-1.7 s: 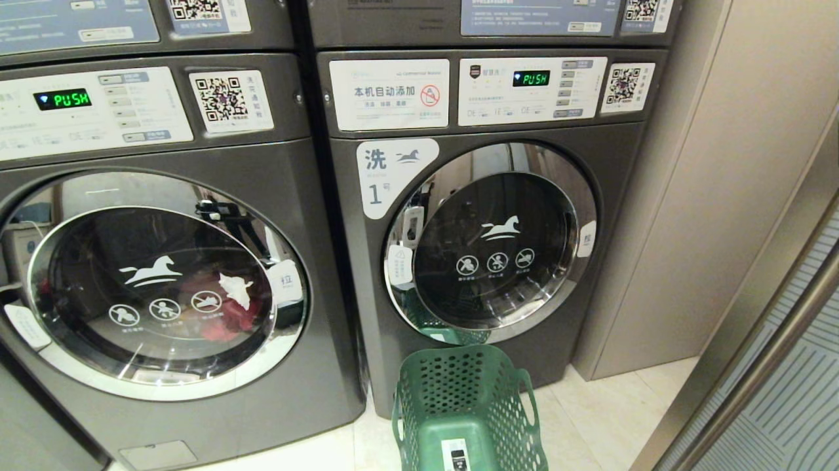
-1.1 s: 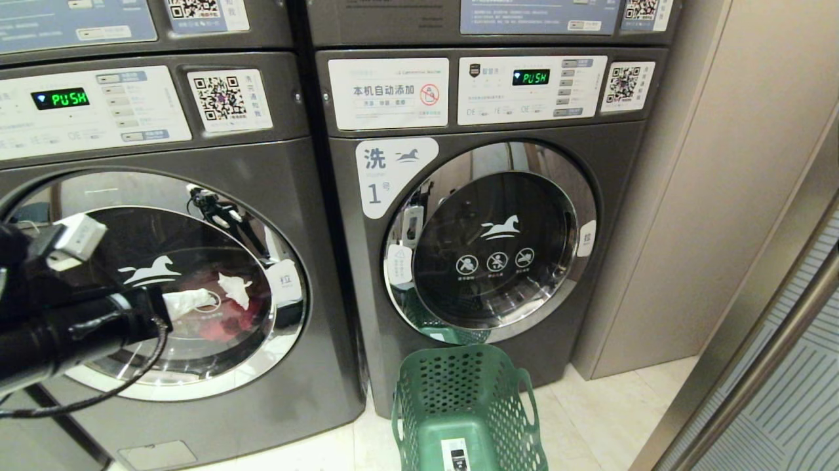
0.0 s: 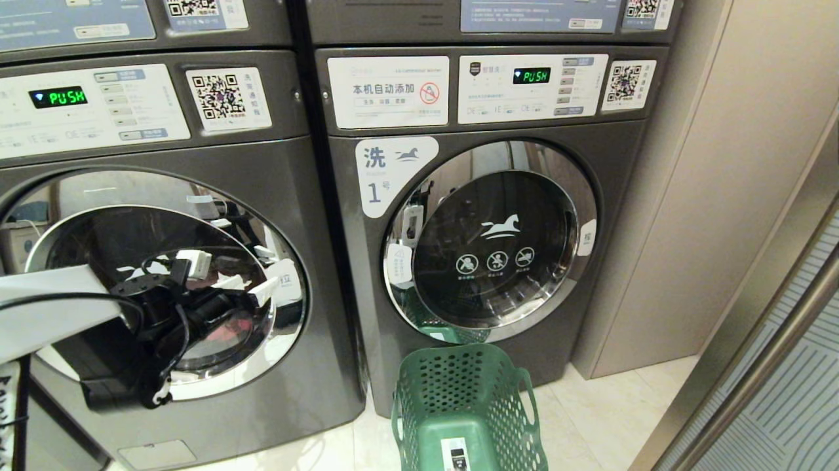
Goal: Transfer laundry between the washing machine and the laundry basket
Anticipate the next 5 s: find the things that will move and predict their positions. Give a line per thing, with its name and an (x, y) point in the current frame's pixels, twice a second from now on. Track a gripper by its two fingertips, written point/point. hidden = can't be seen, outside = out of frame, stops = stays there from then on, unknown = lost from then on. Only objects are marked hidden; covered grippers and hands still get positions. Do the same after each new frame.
round glass washing machine door: (151, 284) (151, 284) (151, 284) (151, 284) (152, 283) (153, 283) (151, 285) (145, 288) (140, 292) (137, 297) (122, 312)
robot's left gripper: (237, 281)/(275, 284) (251, 279)/(288, 281) (271, 278)/(307, 282) (285, 280)/(317, 289) (305, 282)/(332, 296) (313, 284)/(336, 301) (314, 283)/(335, 300) (313, 295)/(331, 314) (291, 295)/(311, 312) (119, 291)/(157, 299) outside

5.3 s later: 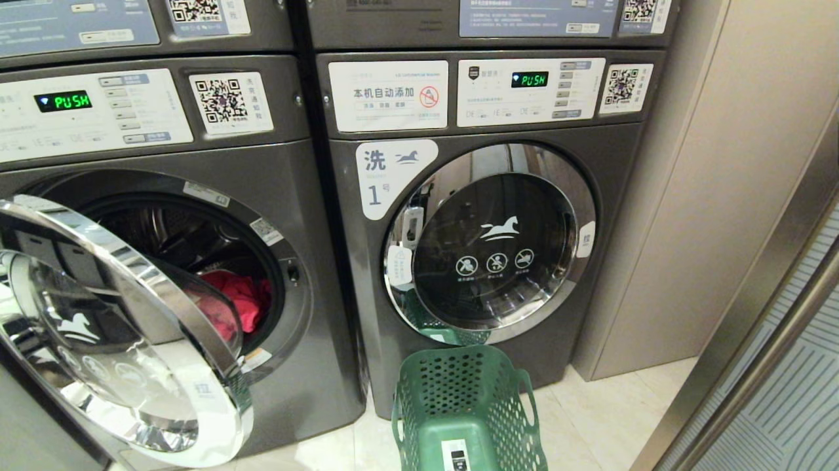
round glass washing machine door: (107, 328) (76, 349) (44, 370) (18, 388) (18, 389) (19, 390) (25, 387) (31, 384) (37, 382) stops
robot's left gripper: outside outside outside/(76, 387) outside outside outside stops

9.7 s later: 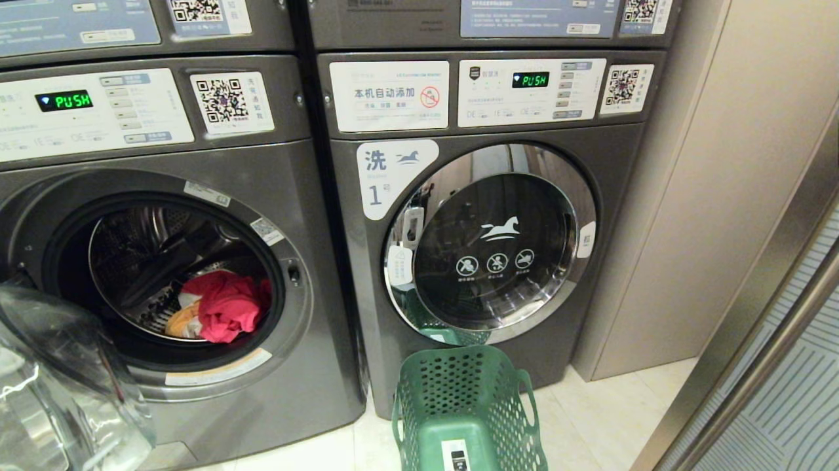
round glass washing machine door: (39, 381) (39, 381) (39, 381) (39, 381) (39, 381) (23, 392) (7, 404) (2, 399) (0, 394) stops
robot's left gripper: outside outside outside/(10, 404) (7, 319)/(84, 329) (26, 359)/(31, 358) outside outside outside (55, 445)/(59, 445) outside outside

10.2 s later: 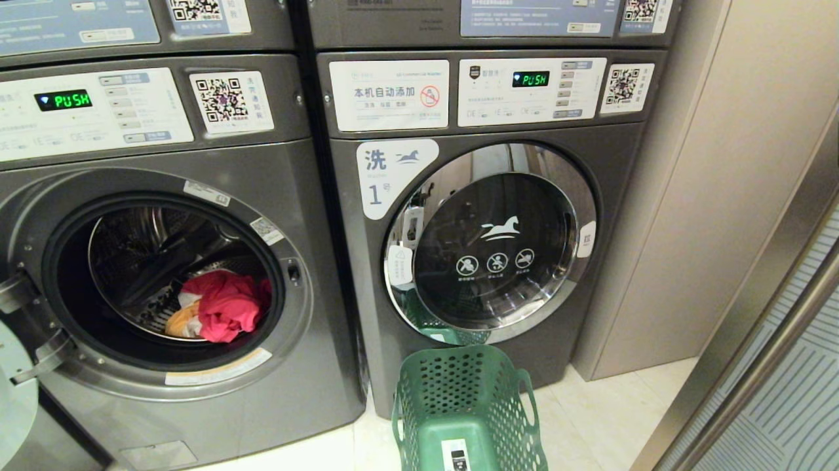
round glass washing machine door: (0, 392) (0, 392) (0, 392) (1, 388) (4, 373) (6, 359) (16, 349) (38, 348) (66, 347) (99, 347) (127, 348)

